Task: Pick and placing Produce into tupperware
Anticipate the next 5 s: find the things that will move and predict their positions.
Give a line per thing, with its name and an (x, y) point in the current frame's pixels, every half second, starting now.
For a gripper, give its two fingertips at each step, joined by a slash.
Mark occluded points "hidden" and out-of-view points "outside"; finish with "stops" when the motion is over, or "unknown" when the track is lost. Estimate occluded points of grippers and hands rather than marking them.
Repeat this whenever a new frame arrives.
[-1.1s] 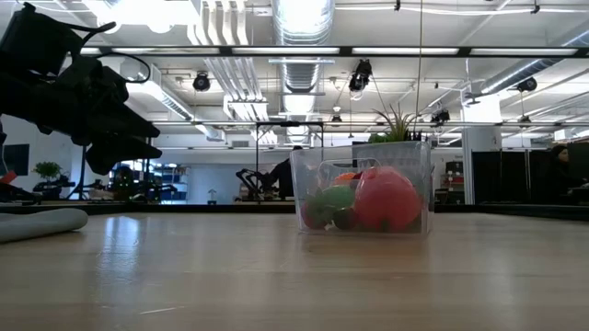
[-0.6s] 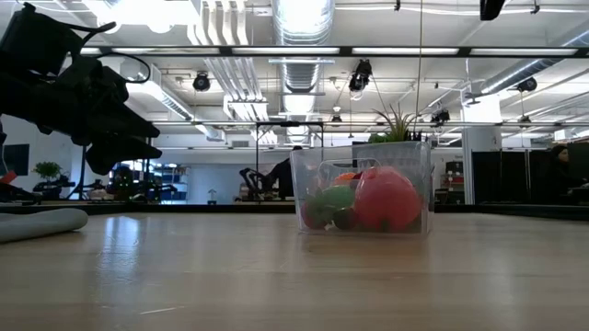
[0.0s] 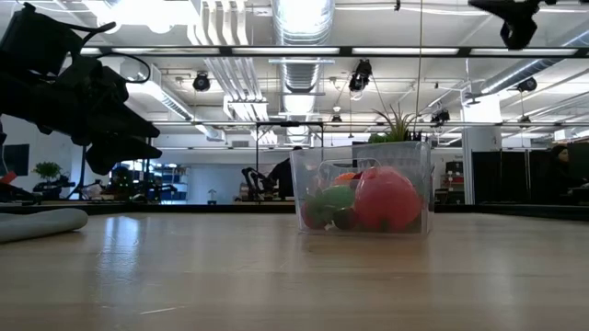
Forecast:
robot's left gripper: (155, 163)/(154, 147) (155, 163)/(154, 147) (155, 163)/(154, 147) (155, 163)/(154, 147) (155, 163)/(154, 147) (155, 163)/(154, 147) (155, 163)/(154, 147) (155, 163)/(154, 147) (156, 161)/(154, 148) (159, 130)/(155, 113) (158, 106)/(152, 85)
robot's right gripper: outside/(465, 3) (468, 1)/(454, 39) (480, 5)/(465, 40) (491, 19)/(473, 54) (493, 39)/(473, 69) (481, 103)/(468, 124) (476, 107)/(458, 117) (470, 105)/(456, 123) stops

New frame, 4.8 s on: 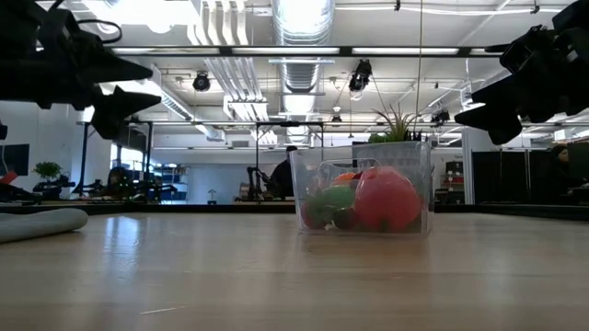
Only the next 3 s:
robot's right gripper: (470, 103)/(455, 121) (472, 80)/(457, 101) stops

